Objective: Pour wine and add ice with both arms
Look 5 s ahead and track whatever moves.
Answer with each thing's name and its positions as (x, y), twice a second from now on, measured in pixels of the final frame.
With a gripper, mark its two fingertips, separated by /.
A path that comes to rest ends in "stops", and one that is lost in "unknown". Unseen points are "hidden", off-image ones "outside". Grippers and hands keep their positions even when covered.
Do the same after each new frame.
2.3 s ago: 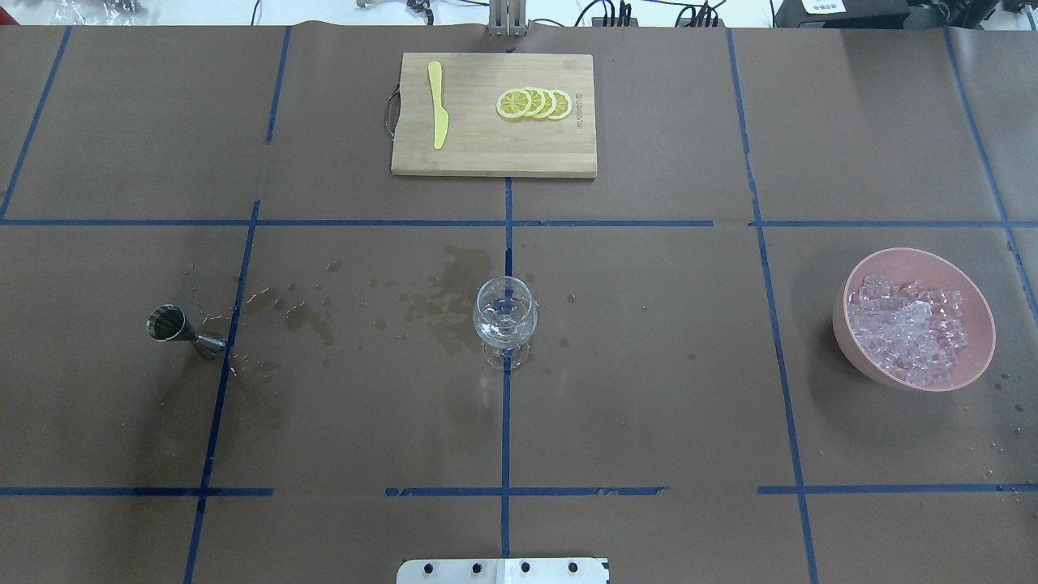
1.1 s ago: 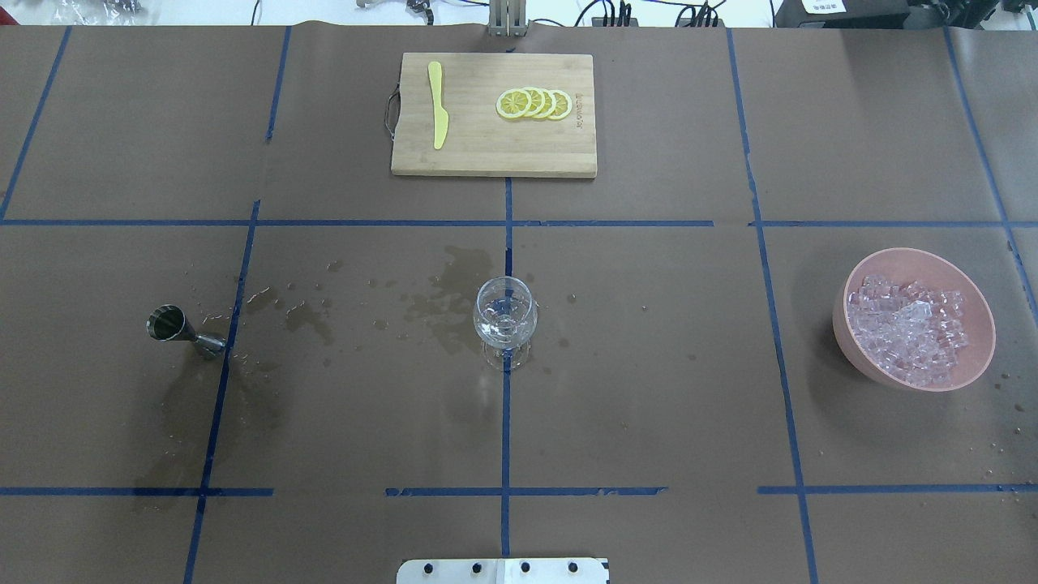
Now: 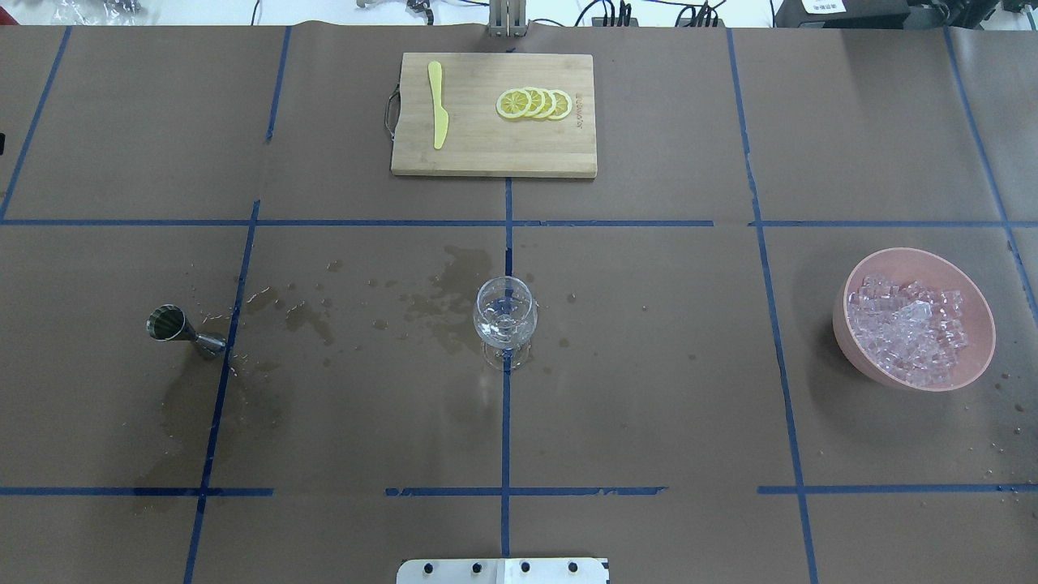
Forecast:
robot's left gripper: outside/(5, 145) outside/(72, 223) (33, 297)/(106, 292) (73, 360)/(145, 350) (112, 383)/(183, 372) (129, 368)/(198, 358) (152, 357)/(218, 351) (163, 356)/(228, 351) (182, 359)/(245, 353) (173, 352)/(236, 346) (165, 339)/(225, 332)

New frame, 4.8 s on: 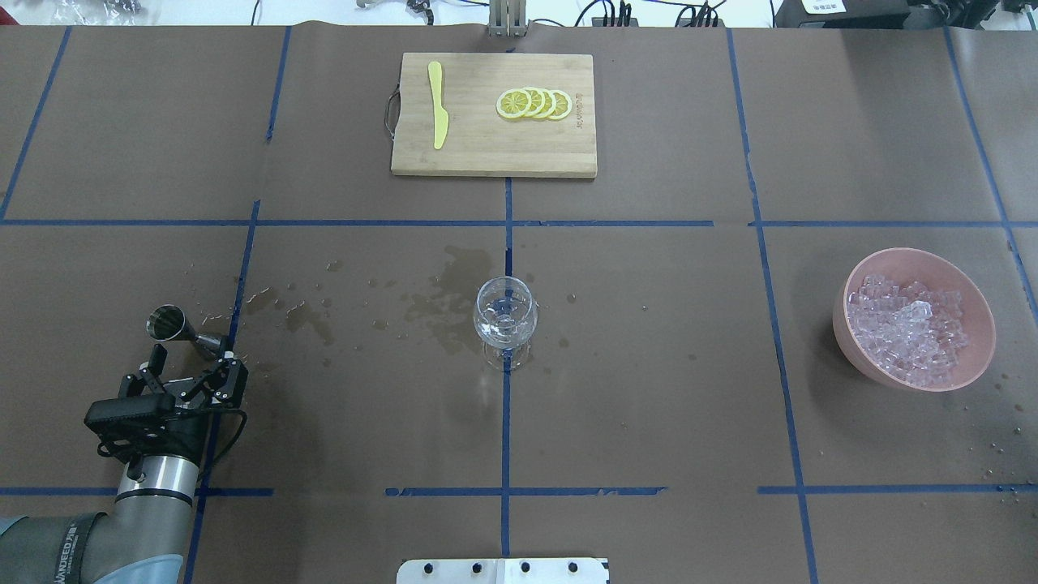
steel jigger: (185, 331) (185, 331) (185, 331) (187, 330) (191, 329) (194, 328) (197, 321) (200, 312) (201, 293) (202, 259) (225, 229)
robot's left gripper: (166, 342)/(228, 334) (165, 336)/(222, 329) (167, 328)/(216, 322) (169, 321)/(208, 315) (176, 319)/(209, 315) (203, 316)/(217, 314) (209, 311)/(224, 308) (212, 300)/(226, 298) (213, 281)/(228, 280) (215, 245)/(231, 244) (237, 211)/(254, 211)

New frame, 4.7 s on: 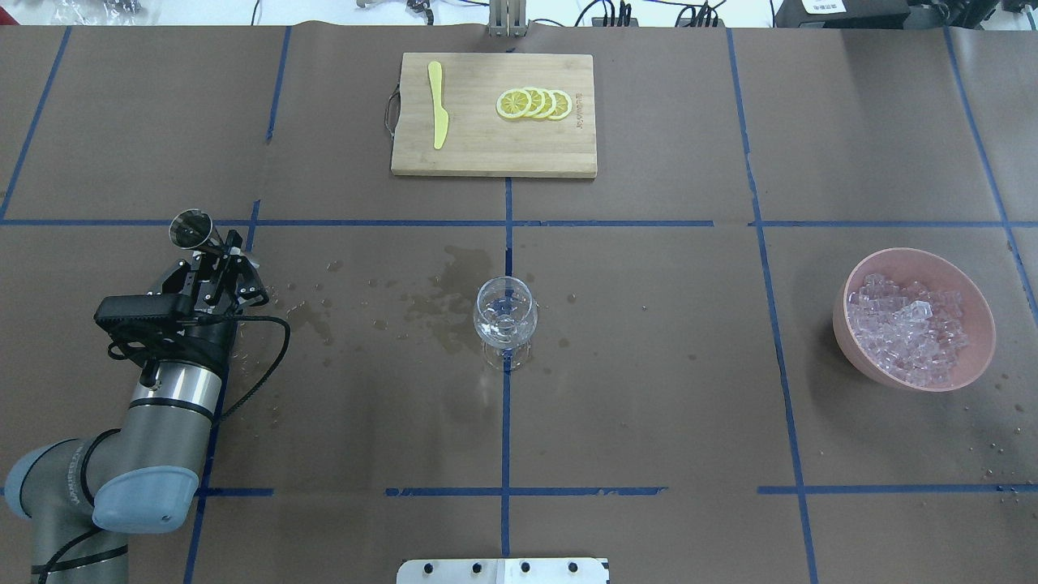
steel jigger: (208, 243) (235, 220) (260, 203) (300, 206) (360, 223) (396, 248) (421, 267) (434, 268) (446, 269) (441, 269) (437, 268)
robot's left gripper: (223, 229)/(238, 228) (245, 204)/(262, 204) (271, 191)/(289, 193) (305, 197)/(323, 200) (371, 217)/(388, 221) (398, 241)/(415, 246) (432, 262)/(449, 269) (440, 262)/(456, 271) (432, 249)/(446, 260) (426, 246)/(438, 257) (424, 241)/(434, 252)
robot's right gripper: outside (1032, 227)/outside (990, 229)/outside (977, 232)/outside (977, 233)/outside (976, 233)/outside stops

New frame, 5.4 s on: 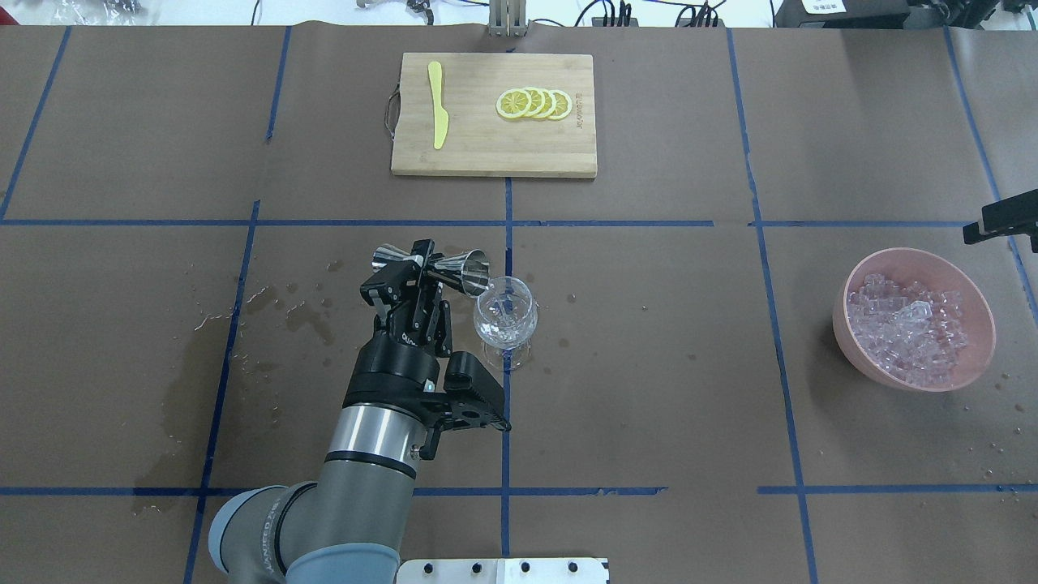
steel jigger: (433, 268) (433, 266) (431, 264) (434, 263) (437, 267) (440, 269) (439, 265) (407, 261) (375, 251) (348, 238) (296, 225)
robot's left gripper: (427, 239)/(436, 250) (429, 235)/(435, 246) (429, 233)/(432, 244) (434, 230)/(435, 241) (434, 233)/(437, 244) (431, 239)/(441, 249) (425, 237)/(438, 247) (391, 236)/(407, 246) (363, 231)/(381, 240) (350, 214)/(368, 223) (312, 213)/(329, 221)
robot's right gripper: (968, 236)/(1031, 244) (967, 237)/(1030, 244) (966, 237)/(1029, 245) (965, 237)/(1028, 245) (964, 236)/(1026, 243) (963, 234)/(1025, 242) (962, 233)/(1024, 241) (960, 231)/(1022, 238) (958, 228)/(1020, 235) (953, 226)/(1015, 232) (948, 226)/(1010, 232)

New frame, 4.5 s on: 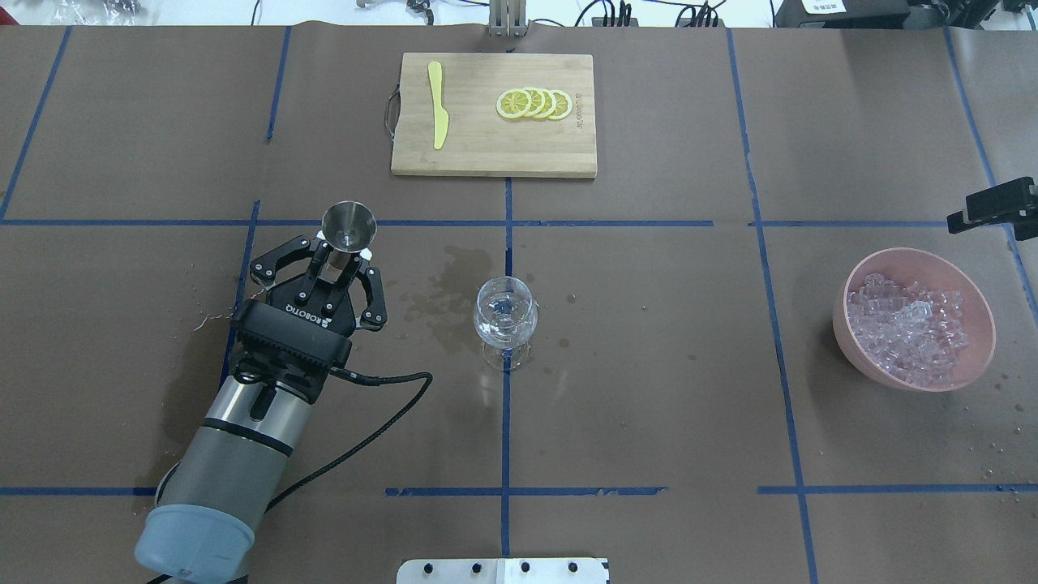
steel jigger: (345, 237) (292, 224) (238, 211) (167, 215) (114, 207) (100, 200) (89, 194) stops
robot's left gripper: (348, 214)/(366, 223) (306, 212)/(324, 220) (244, 199)/(261, 207) (178, 211)/(194, 218) (132, 196)/(149, 201) (122, 192)/(139, 196) (108, 186)/(126, 190) stops
robot's right gripper: (952, 226)/(1014, 232) (948, 226)/(1009, 233) (942, 229)/(1003, 237) (934, 236)/(996, 242) (918, 259)/(981, 263) (901, 288)/(964, 289) (890, 304)/(952, 305) (892, 309)/(952, 311) (893, 310)/(942, 312) (900, 312)/(929, 313) (906, 309)/(920, 310)

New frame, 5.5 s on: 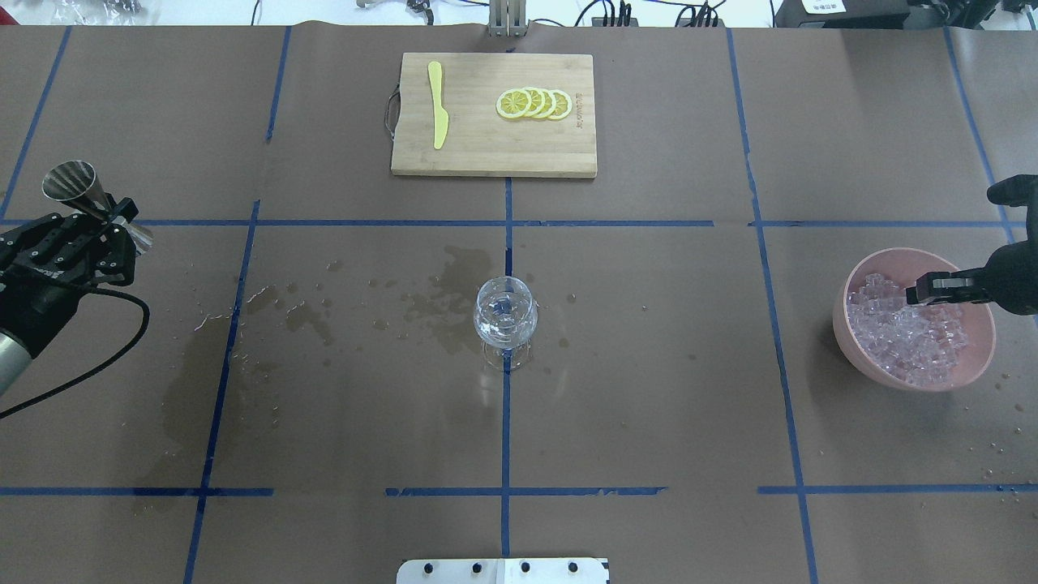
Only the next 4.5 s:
steel jigger: (96, 203) (97, 226) (103, 256) (129, 290) (150, 310) (162, 319) (169, 326) (178, 332) stops
clear ice cube: (913, 298) (909, 292) (905, 285) (896, 284) (874, 273) (859, 259) (848, 246) (842, 238) stops
robot's left gripper: (116, 196)/(133, 200) (118, 214)/(133, 215) (122, 248)/(137, 248) (148, 277)/(162, 277) (170, 298)/(184, 298) (171, 307)/(185, 307) (182, 314)/(196, 314) (188, 316)/(203, 317) (180, 317)/(210, 318) (163, 323)/(223, 326)
robot's right gripper: (910, 296)/(924, 296) (907, 285)/(922, 285) (902, 280)/(917, 281) (893, 278)/(907, 279) (873, 268)/(887, 270) (846, 245)/(859, 248) (835, 231)/(847, 234) stops

